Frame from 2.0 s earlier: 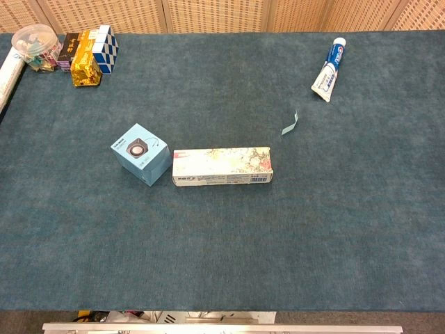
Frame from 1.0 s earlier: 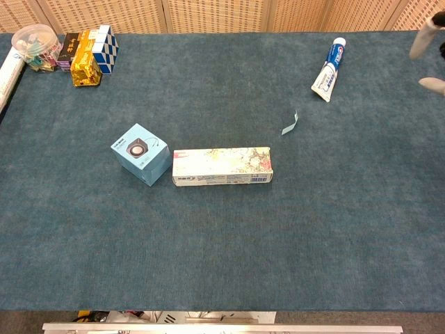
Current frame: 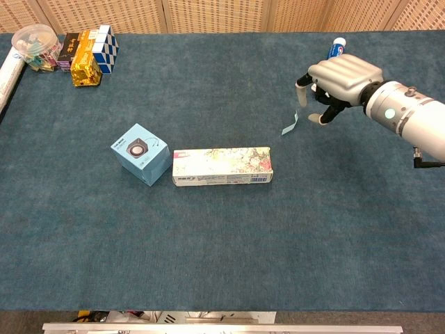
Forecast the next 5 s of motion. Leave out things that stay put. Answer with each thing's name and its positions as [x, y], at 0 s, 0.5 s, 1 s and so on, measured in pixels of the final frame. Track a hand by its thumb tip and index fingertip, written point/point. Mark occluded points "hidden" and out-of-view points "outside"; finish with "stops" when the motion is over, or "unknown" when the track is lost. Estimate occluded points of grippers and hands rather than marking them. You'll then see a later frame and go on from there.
light blue paper strip: [291, 125] [291, 125] [291, 125] [293, 126] [290, 127] [269, 131] [246, 145] [237, 152] [227, 156] stops
five-fingered robot hand: [309, 117]/[303, 106] [298, 127]/[292, 118] [290, 133]/[286, 125] [289, 133]/[288, 128] [285, 132]/[286, 128] [263, 137]/[264, 133] [237, 150]/[240, 146] [228, 157]/[231, 152] [220, 162]/[221, 156] [210, 160]/[204, 147] [212, 144]/[202, 121]

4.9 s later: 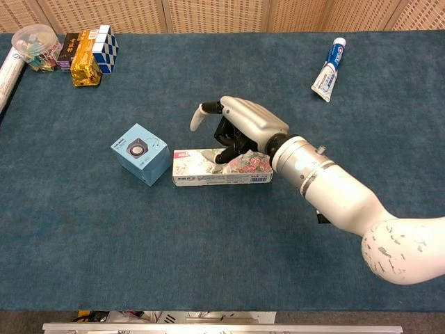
five-fingered robot hand: [202, 152]/[193, 129] [252, 111]/[242, 87] [324, 103]/[309, 88] [301, 117]/[282, 129] [251, 137]/[237, 150] [245, 141]/[232, 154] [244, 143]/[231, 156] [246, 143]/[233, 156] [252, 141]/[239, 153] [255, 137]/[241, 151] [248, 141]/[234, 153]

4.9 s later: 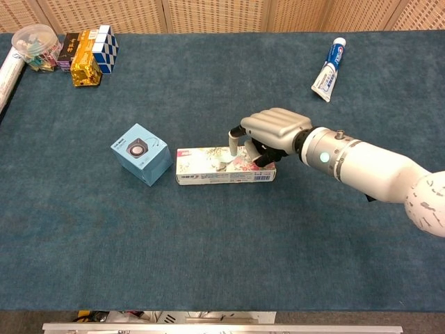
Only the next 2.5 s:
five-fingered robot hand: [247, 142]/[234, 154] [250, 136]/[237, 148] [248, 137]/[235, 149] [247, 137]/[234, 150] [255, 129]/[242, 141] [311, 78]/[297, 70]

